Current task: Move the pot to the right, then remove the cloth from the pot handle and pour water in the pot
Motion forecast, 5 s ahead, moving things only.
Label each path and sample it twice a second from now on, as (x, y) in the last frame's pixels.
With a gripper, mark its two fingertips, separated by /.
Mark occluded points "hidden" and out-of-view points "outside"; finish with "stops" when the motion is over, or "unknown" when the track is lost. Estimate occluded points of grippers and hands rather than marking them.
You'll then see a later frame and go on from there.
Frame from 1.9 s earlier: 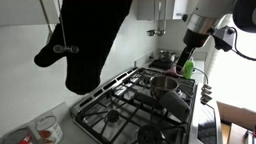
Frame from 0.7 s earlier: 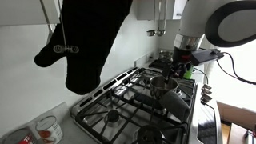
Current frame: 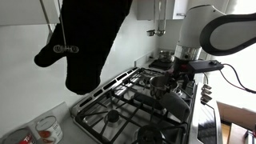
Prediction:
steel pot: (164, 88) (164, 88) (164, 88) (164, 88) (165, 88) (167, 87) (172, 84) (175, 81) (178, 80) (180, 79) (181, 79)
gray cloth: (175, 106) (175, 106) (175, 106) (176, 105) (176, 105) (176, 104) (179, 100) (181, 97) (183, 96) (184, 94) (184, 93)
gripper: (182, 89)/(168, 92) (187, 95)/(173, 98) (183, 96)/(172, 98) (180, 95)/(169, 97) (177, 97)/(171, 98) (178, 97)/(172, 97) (181, 92)/(175, 92) (186, 87)/(180, 87) (185, 87)/(179, 86) (185, 86)/(179, 86) (188, 84)/(182, 83)

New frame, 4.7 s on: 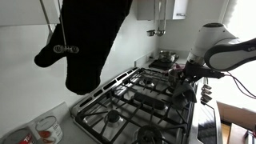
gripper: (187, 85)/(182, 84) (188, 84)/(182, 83) (193, 81)/(179, 79) (193, 81)/(179, 82) (193, 81)/(181, 88) (193, 84)/(186, 95) (186, 80)/(186, 94) (178, 77)/(179, 91) (177, 80)/(180, 94) (178, 84)/(181, 93) (179, 87)/(179, 89)

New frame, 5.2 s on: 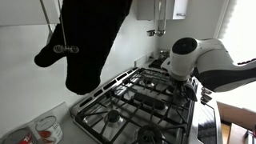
gray cloth: (184, 92) (183, 84) (183, 76) (157, 78) (145, 102) (145, 113) (145, 123) stops
gripper: (178, 87)/(178, 87) (180, 73)/(180, 73) (179, 61)/(179, 62) (156, 63)/(156, 63) (143, 85)/(143, 86) (144, 69)/(144, 78) (169, 44)/(163, 55) (179, 40)/(172, 49) (183, 39)/(175, 48) (198, 42)/(187, 49) (210, 46)/(198, 51)

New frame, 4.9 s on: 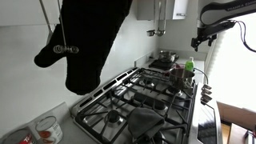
gripper: (209, 46)/(197, 51) (214, 49)/(200, 53) (213, 50)/(199, 53) (208, 54)/(195, 54) (203, 57)/(191, 55) (201, 58)/(189, 56) (200, 59)/(189, 58) (199, 62)/(187, 60) (198, 64)/(187, 63) (199, 66)/(187, 65) (197, 67)/(188, 66)

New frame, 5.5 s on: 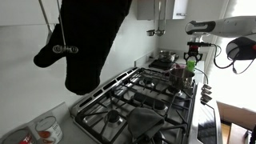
green bottle: (190, 67) (188, 63) (185, 59) (186, 59) (182, 58) (175, 56) (173, 57) (174, 54) (175, 50) (175, 47) (176, 45)
gripper: (196, 66)/(187, 65) (189, 58)/(181, 57) (188, 55)/(180, 56) (190, 56)/(182, 58) (188, 55)/(180, 57) (179, 54)/(171, 57) (177, 56)/(169, 59) (177, 53)/(169, 57) (178, 51)/(170, 54) (180, 49)/(172, 51) (182, 44)/(173, 46)

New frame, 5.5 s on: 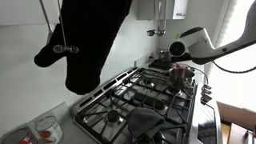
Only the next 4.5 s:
green bottle: (176, 42) (177, 40) (177, 39) (178, 39) (179, 41) hidden hidden hidden hidden (198, 59)
gripper: (184, 42)/(175, 45) (185, 41)/(176, 43) (185, 41)/(176, 43) (186, 41)/(176, 43) (186, 42)/(177, 45) (187, 48)/(178, 50) (192, 55)/(183, 55) (195, 55)/(186, 55) (197, 58)/(188, 58) (204, 59)/(194, 58)

